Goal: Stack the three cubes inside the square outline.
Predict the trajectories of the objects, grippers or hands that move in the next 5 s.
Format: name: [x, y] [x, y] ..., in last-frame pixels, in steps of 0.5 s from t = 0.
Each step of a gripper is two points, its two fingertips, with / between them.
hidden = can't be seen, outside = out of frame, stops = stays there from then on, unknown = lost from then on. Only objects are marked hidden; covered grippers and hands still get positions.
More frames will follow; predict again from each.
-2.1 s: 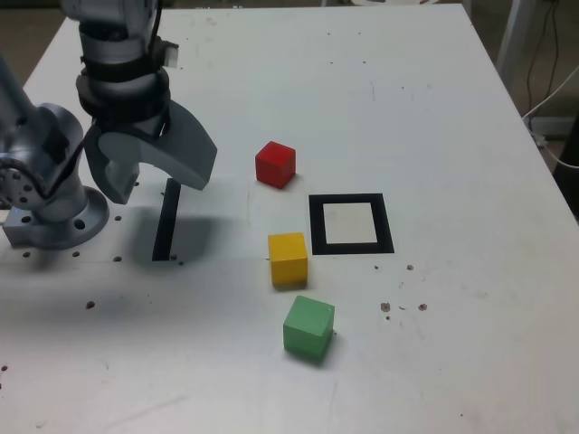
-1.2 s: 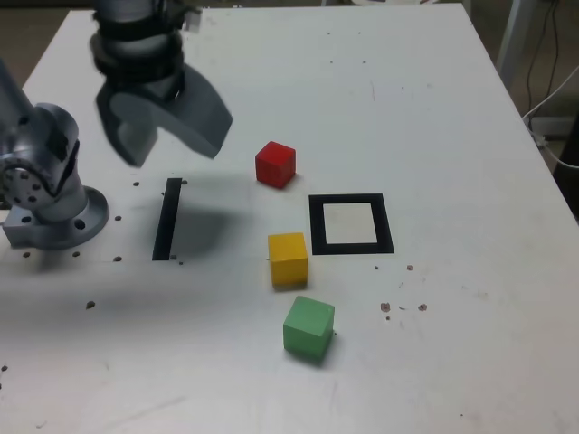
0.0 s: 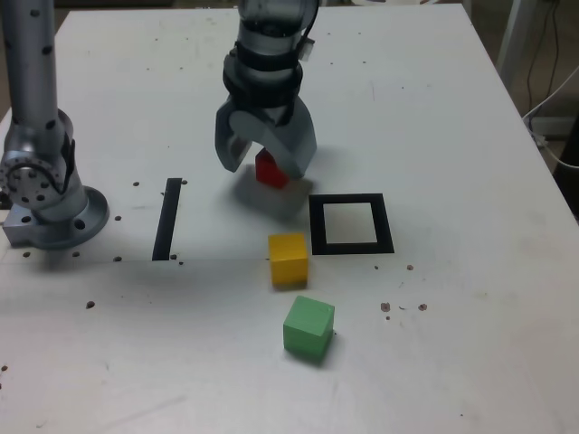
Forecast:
red cube: [276, 165] [272, 164] [271, 162] [284, 161] [329, 183] [350, 200] [348, 205] stops
gripper: [292, 184]/[247, 165] [282, 178]/[255, 167] [284, 177]/[258, 168] [308, 169]/[278, 161] [349, 197]/[316, 194] [372, 213]/[339, 211] [363, 213]/[332, 211] [402, 214]/[326, 206] [402, 198]/[323, 192] [337, 181]/[255, 181] [339, 228]/[262, 236]

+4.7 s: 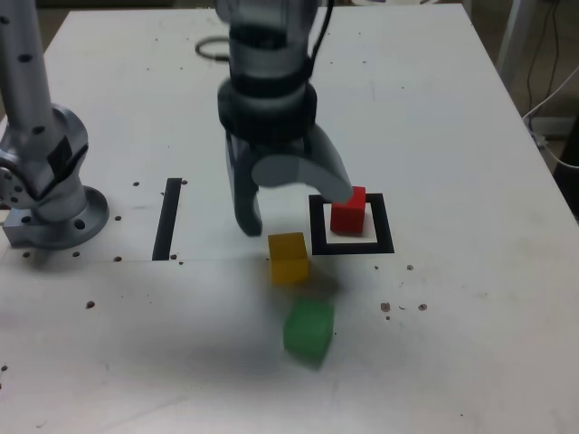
yellow cube: [288, 259] [288, 259] [288, 259] [286, 260] [276, 242] [305, 187] [334, 160] [338, 168] [341, 178] [342, 184] [344, 184]
gripper: [338, 210]/[258, 217] [329, 237]/[254, 243] [326, 258]/[262, 263] [295, 267]/[264, 269] [276, 257]/[266, 258] [309, 192]/[298, 192] [335, 161]/[325, 161] [335, 176]/[325, 176] [339, 186]/[328, 185] [351, 191]/[330, 189] [359, 191]/[338, 190]

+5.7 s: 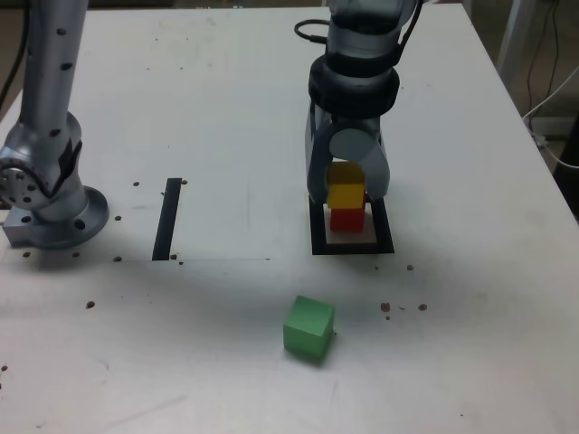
green cube: [308, 326] [308, 326] [308, 326] [308, 326] [308, 326] [308, 326] [307, 326] [305, 319] [299, 285] [308, 191] [331, 145]
gripper: [363, 194]/[332, 192] [406, 186]/[327, 183] [368, 190]/[280, 186] [330, 303]/[232, 278] [329, 371]/[234, 336] [338, 361]/[261, 333] [319, 336]/[279, 323] [295, 324]/[292, 323] [288, 293]/[288, 293] [294, 196]/[294, 196] [320, 142]/[320, 142]

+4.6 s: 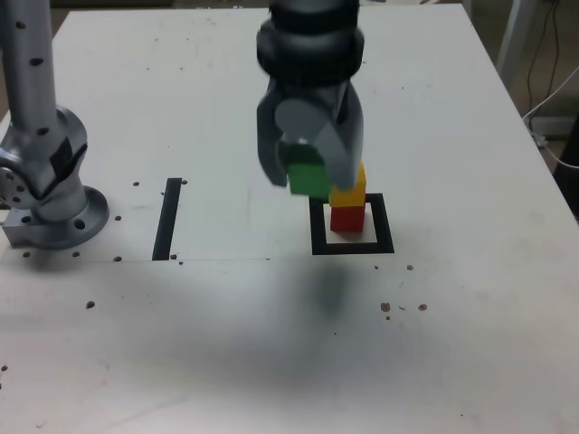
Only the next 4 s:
green cube: [310, 169] [337, 139] [346, 140] [347, 149] [350, 155] stops
gripper: [300, 176]/[300, 176] [324, 144]/[324, 144] [337, 146]/[333, 146] [367, 163]/[335, 160] [413, 164]/[333, 158] [405, 165]/[322, 157] [356, 127]/[266, 114] [228, 133]/[141, 117] [190, 196]/[110, 183]

